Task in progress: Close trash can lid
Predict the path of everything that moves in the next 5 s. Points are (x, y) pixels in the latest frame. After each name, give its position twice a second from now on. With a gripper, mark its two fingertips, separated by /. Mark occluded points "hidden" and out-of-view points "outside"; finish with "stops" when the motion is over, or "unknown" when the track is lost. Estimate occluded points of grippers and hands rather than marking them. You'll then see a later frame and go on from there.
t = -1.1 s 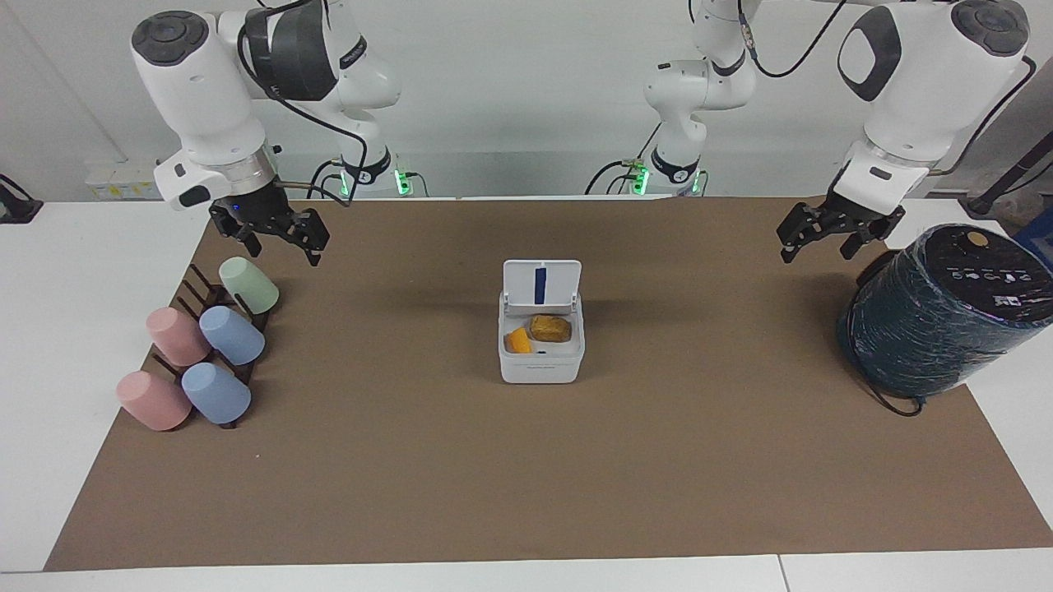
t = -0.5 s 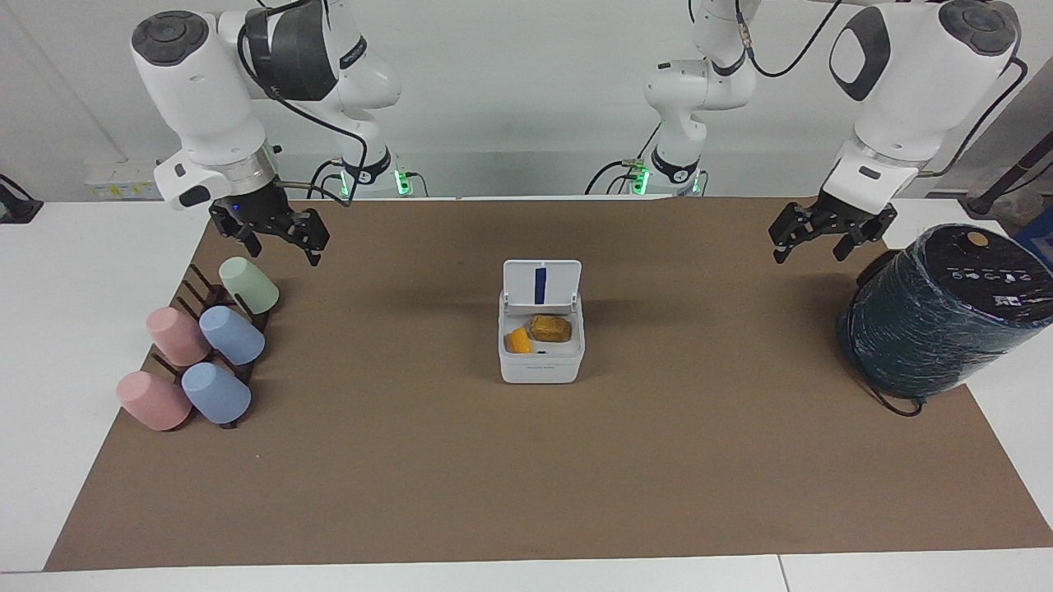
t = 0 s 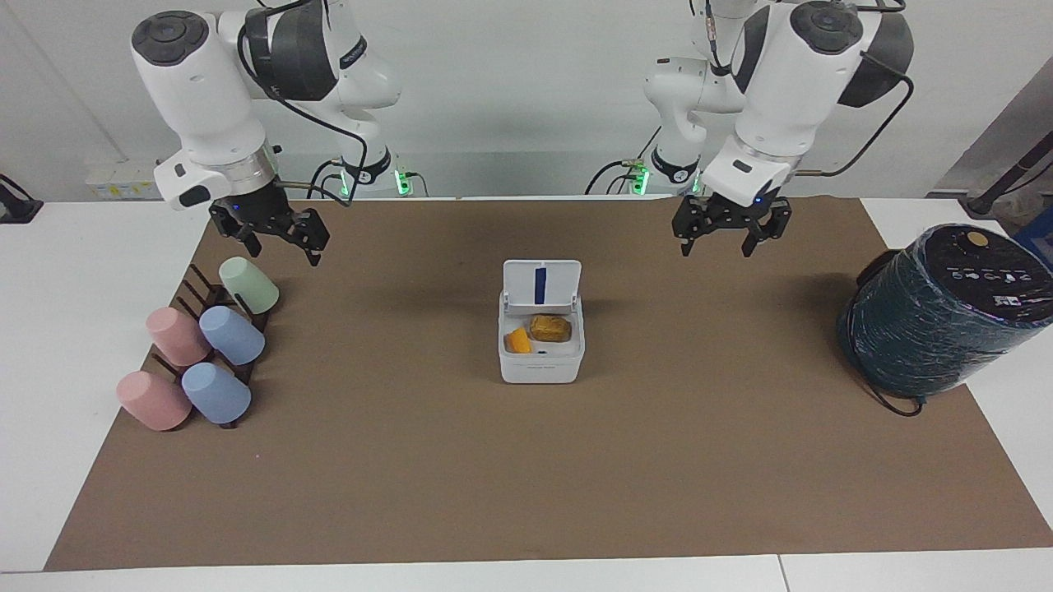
white trash can lid: (541, 283) (541, 283) (541, 283) (541, 283) (541, 289) (540, 306) (540, 319) stops
right gripper: (686, 255)/(747, 255) (622, 243)/(660, 242) (587, 230)/(598, 230) (551, 236)/(557, 236) (541, 276)/(546, 276) (538, 314)/(543, 314) (534, 337)/(539, 338) (535, 345)/(540, 346) (535, 347)/(540, 347) (543, 342)/(548, 344) (630, 321)/(635, 322)

